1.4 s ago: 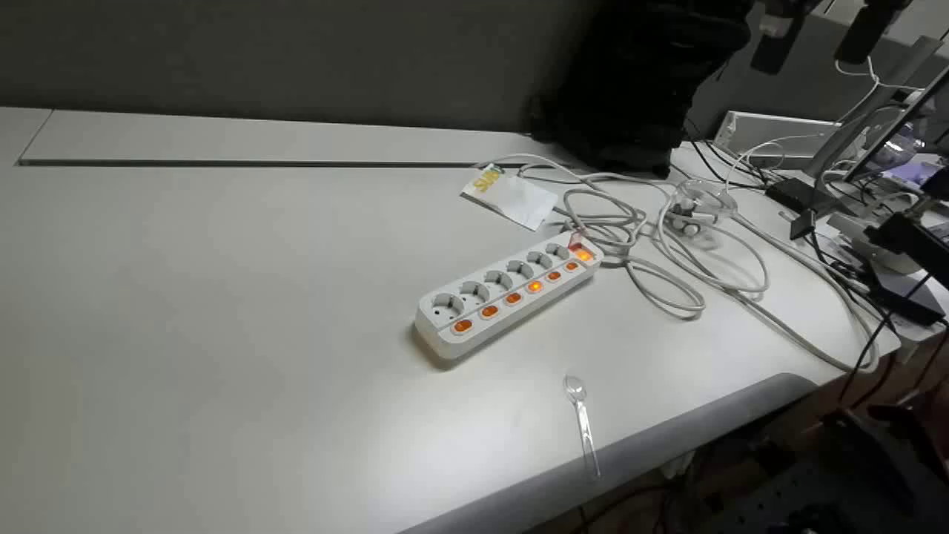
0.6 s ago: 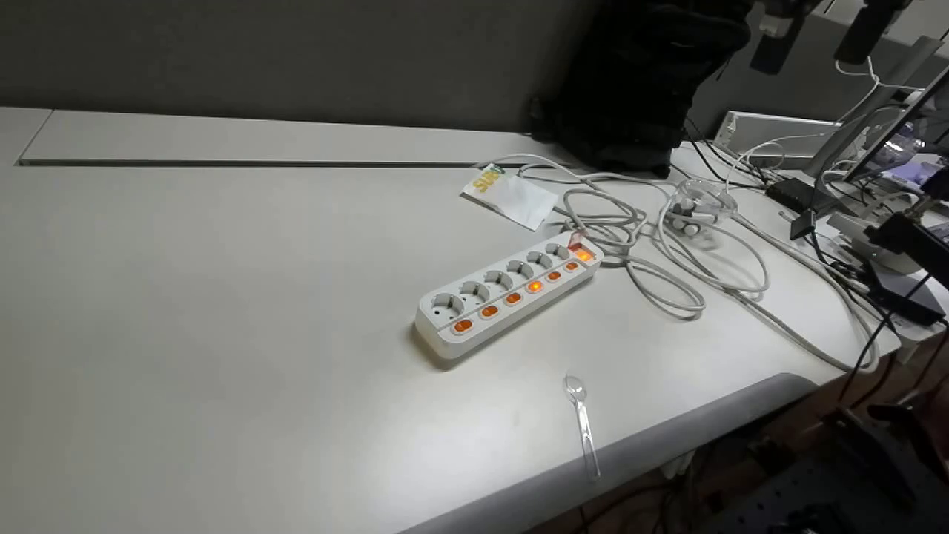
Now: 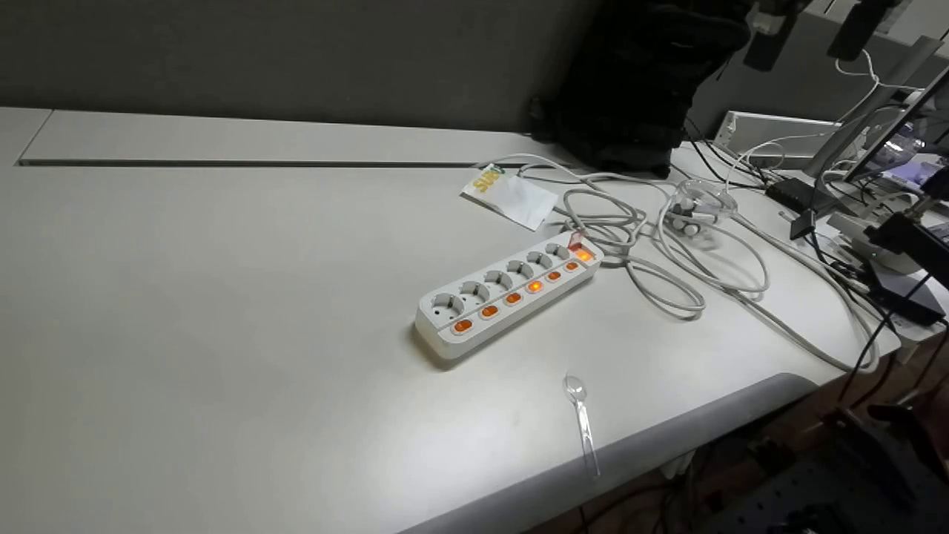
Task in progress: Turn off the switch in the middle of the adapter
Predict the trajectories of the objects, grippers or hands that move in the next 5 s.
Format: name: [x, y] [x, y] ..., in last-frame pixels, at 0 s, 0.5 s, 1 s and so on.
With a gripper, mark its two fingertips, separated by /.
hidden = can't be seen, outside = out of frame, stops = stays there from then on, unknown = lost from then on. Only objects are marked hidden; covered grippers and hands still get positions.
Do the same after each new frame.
gripper: [835, 52]/[761, 63] [730, 73]/[663, 95] [627, 194]/[590, 214] [589, 248]/[581, 255] [578, 248]/[578, 248] [570, 244]/[569, 244] [552, 244]/[552, 244] [555, 271]/[554, 271] [551, 287]/[551, 288] [543, 278]/[542, 278] [542, 279]/[542, 280]

